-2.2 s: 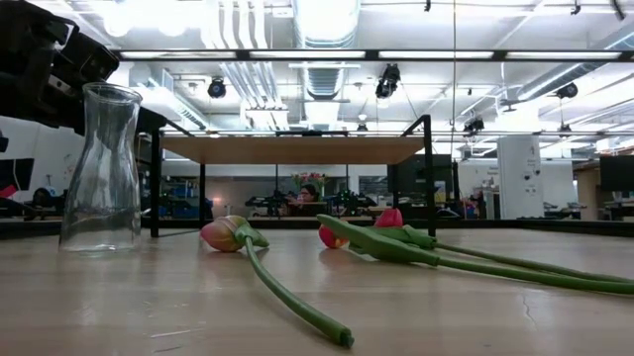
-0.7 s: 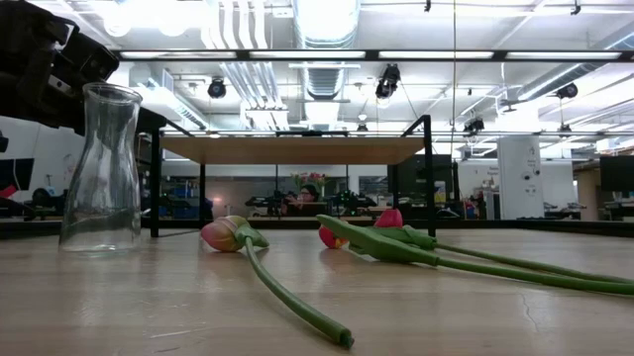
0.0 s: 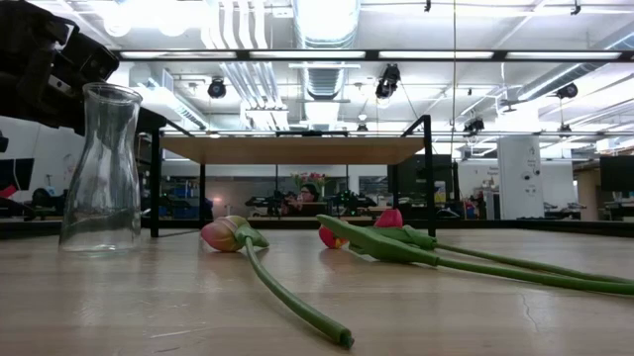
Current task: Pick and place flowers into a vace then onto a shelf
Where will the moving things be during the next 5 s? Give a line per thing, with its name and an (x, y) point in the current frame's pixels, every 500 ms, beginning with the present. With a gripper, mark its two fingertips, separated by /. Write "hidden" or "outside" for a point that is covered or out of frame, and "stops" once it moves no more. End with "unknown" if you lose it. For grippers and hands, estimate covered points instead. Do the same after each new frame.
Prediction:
robot's right gripper: outside outside outside outside outside outside outside outside/(406, 5) (393, 99)/(408, 104) (418, 143)/(431, 142) (446, 211)/(463, 199)

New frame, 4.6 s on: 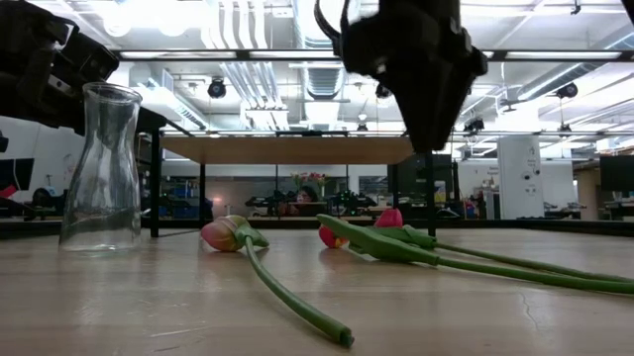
deep pink tulip: (441, 246) (441, 246) (441, 246) (428, 212) (396, 165) (296, 103) (196, 40) (141, 18) (128, 22) (124, 34) (138, 58)
robot's right gripper: (428, 153)/(441, 150) (450, 226)/(469, 212) (449, 262)/(467, 250) (458, 259)/(459, 258) (388, 157)/(388, 157) outside outside outside outside outside (140, 13)/(167, 35)

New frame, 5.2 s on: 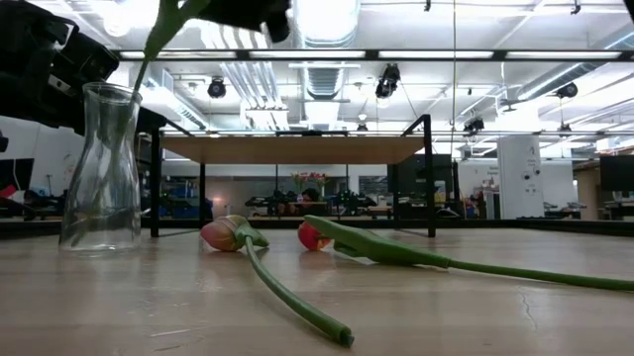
red and yellow tulip: (426, 258) (426, 258) (426, 258) (426, 258) (426, 258) (426, 257) (428, 251) (418, 101) (460, 13) (492, 10) hidden
robot's right gripper: outside/(192, 19) outside outside outside (392, 162)/(384, 177) (380, 259)/(393, 247) (395, 263)/(400, 260) (396, 141)/(397, 141) outside outside outside

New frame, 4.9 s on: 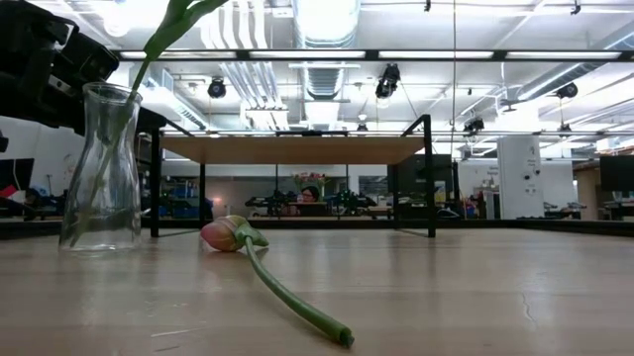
deep pink tulip: (145, 67) (145, 67) (145, 67) (132, 72) (131, 72) (132, 71) (145, 62) (151, 51) (152, 55) (156, 66) (156, 66)
red and yellow tulip: hidden (153, 12) (83, 20) (86, 25) (80, 28) (79, 33) (85, 58) (84, 72) (79, 74) stops
clear glass vase: (104, 171) (104, 171) (104, 171) (84, 172) (83, 172) (82, 171) (89, 171) stops

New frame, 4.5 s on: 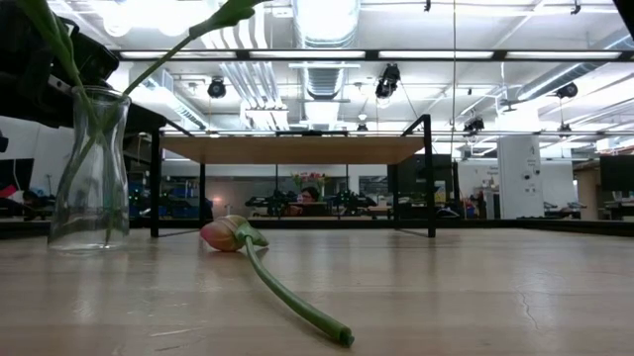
pale pink tulip: (258, 265) (258, 265) (258, 265) (258, 265) (258, 265) (258, 265) (272, 261) (318, 209) (322, 54) hidden (120, 19)
robot's right gripper: outside outside outside outside/(331, 9) (212, 145)/(280, 167) (229, 244)/(285, 233) (259, 265)/(291, 253) (314, 249)/(315, 249) outside outside outside

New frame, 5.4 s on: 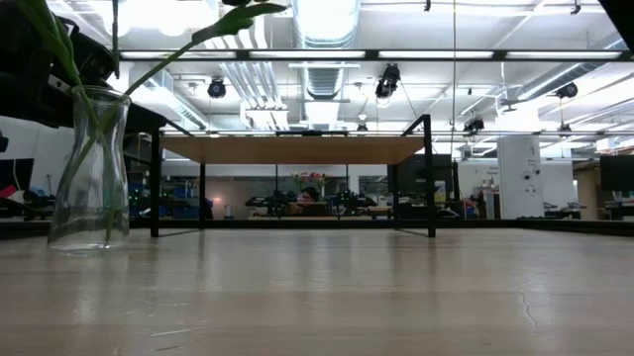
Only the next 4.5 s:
pale pink tulip: (115, 22) (112, 25) (117, 35) (113, 46) (101, 58) (102, 65) (103, 72) stops
robot's right gripper: outside outside outside outside outside outside outside outside outside (251, 43)/(277, 54)

